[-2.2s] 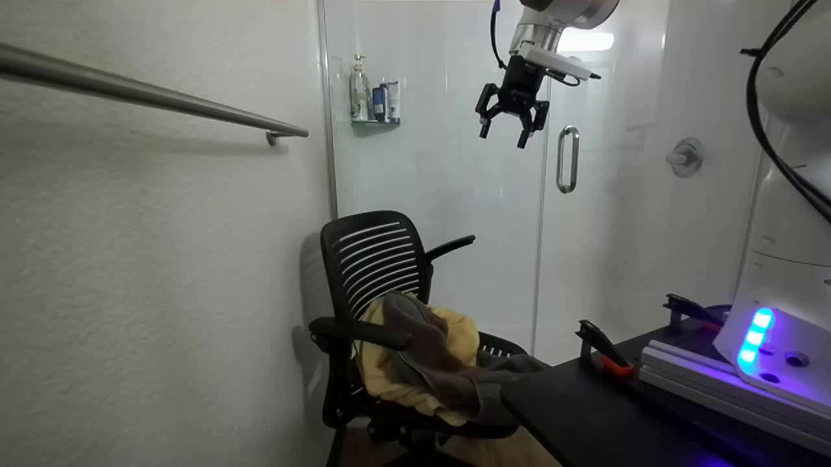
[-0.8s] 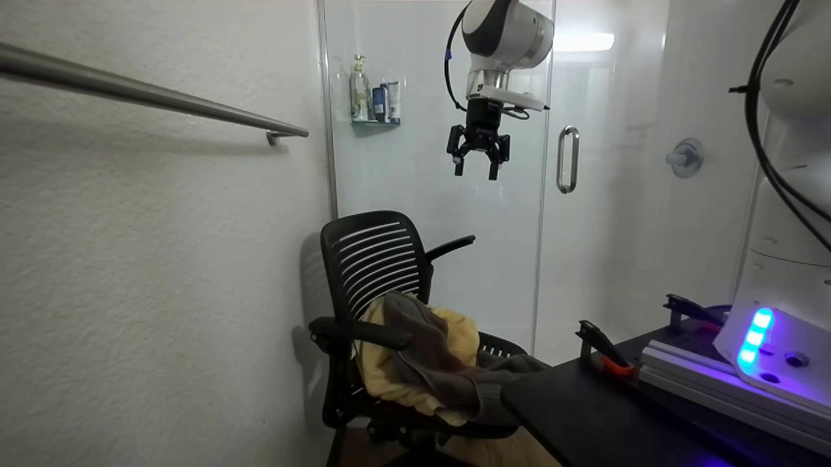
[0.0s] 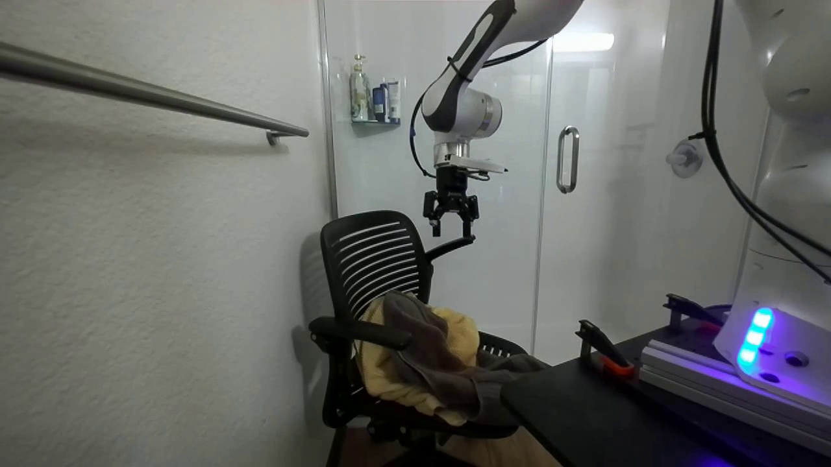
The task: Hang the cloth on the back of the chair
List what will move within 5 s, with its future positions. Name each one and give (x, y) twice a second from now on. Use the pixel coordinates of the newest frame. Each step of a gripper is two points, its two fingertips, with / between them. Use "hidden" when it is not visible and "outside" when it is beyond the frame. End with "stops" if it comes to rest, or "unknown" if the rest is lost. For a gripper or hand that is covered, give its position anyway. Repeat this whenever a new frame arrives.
gripper: (466, 237)/(440, 237) (451, 230)/(423, 233) (451, 253)/(424, 260) (447, 274)/(417, 288) (444, 267)/(415, 283) (439, 293)/(418, 313) (436, 305)/(418, 324) (432, 314)/(420, 331) (418, 328)/(412, 336) (414, 334)/(414, 334) (413, 306)/(413, 306)

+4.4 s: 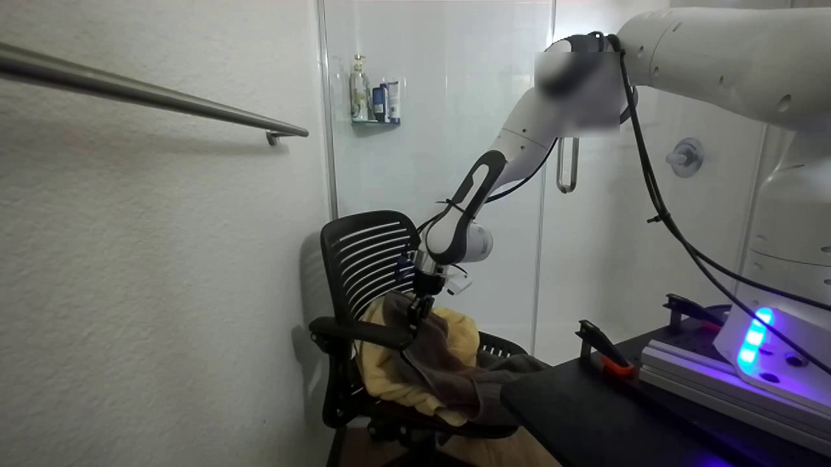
gripper: (414, 335)/(414, 335) (414, 314)/(414, 314) (414, 281)/(410, 284) (425, 296)/(408, 308) (425, 318)/(409, 329) (412, 330)/(409, 332) (408, 332)/(408, 332) (405, 308)/(405, 308) (403, 271)/(399, 273) (418, 301)/(396, 311) (424, 329)/(397, 340)

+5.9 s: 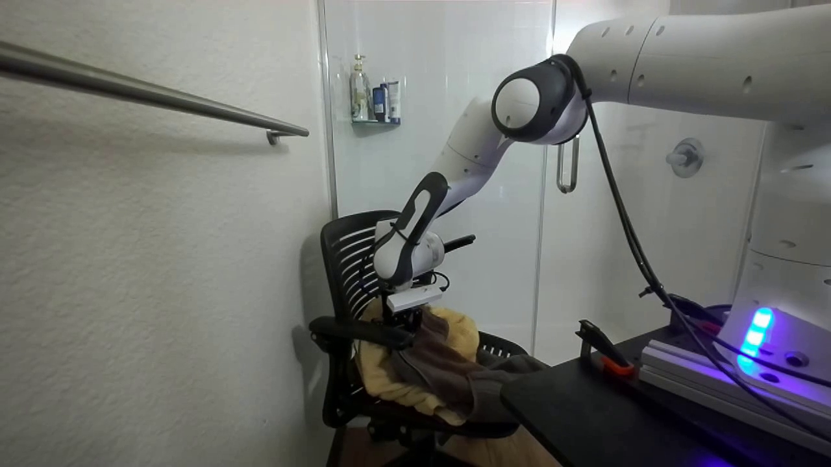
gray-brown towel: (449, 367) (447, 364) (447, 363) (447, 363) (447, 364) (447, 366) (446, 367) (445, 367) (441, 369) (436, 372) (429, 369)
gripper: (408, 347)/(393, 352) (399, 348)/(399, 348) (387, 320)/(387, 320) (390, 304)/(380, 307) (397, 335)/(365, 341) (426, 356)/(392, 366) (450, 348)/(427, 362) (438, 339)/(409, 353) (410, 338)/(390, 344) (395, 338)/(395, 338) (393, 332)/(393, 332)

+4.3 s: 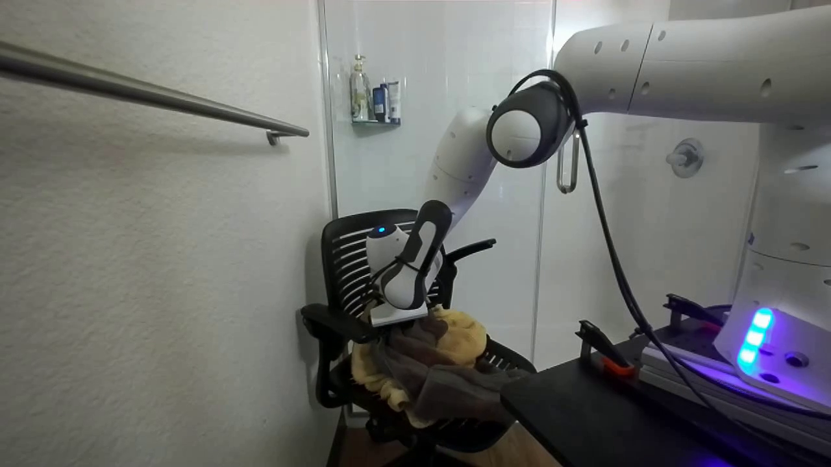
gray-brown towel: (438, 371) (433, 373) (422, 362) (404, 345) (408, 305) (413, 264) (411, 240) (403, 228) (418, 167) (421, 169) (424, 175)
gripper: (399, 338)/(393, 339) (394, 336)/(394, 336) (384, 308)/(384, 308) (369, 258)/(369, 258) (381, 203)/(381, 203) (398, 121)/(398, 121) (394, 139)/(394, 139) (393, 132)/(393, 132) (416, 39)/(416, 39) (421, 59)/(421, 59) (416, 80)/(416, 80)

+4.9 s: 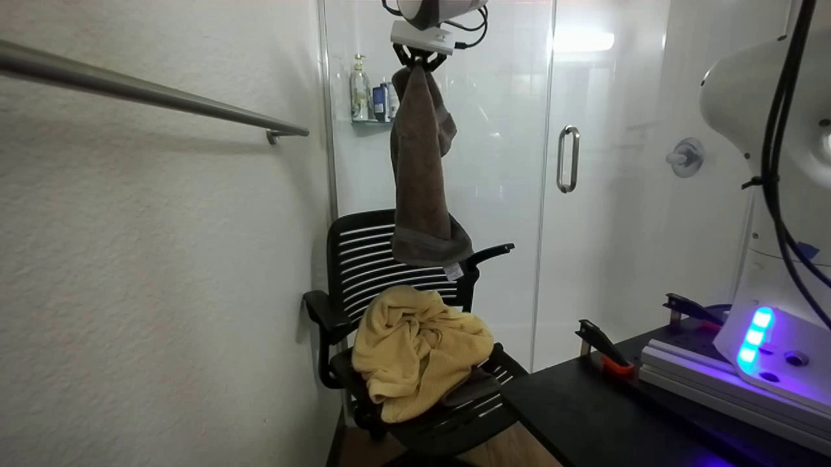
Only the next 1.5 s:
gray-brown towel: (425, 171) (419, 196) (408, 198) (403, 276)
gripper: (416, 77)/(416, 77) (418, 106)/(418, 106) (393, 96)/(393, 96) (389, 116)/(389, 116)

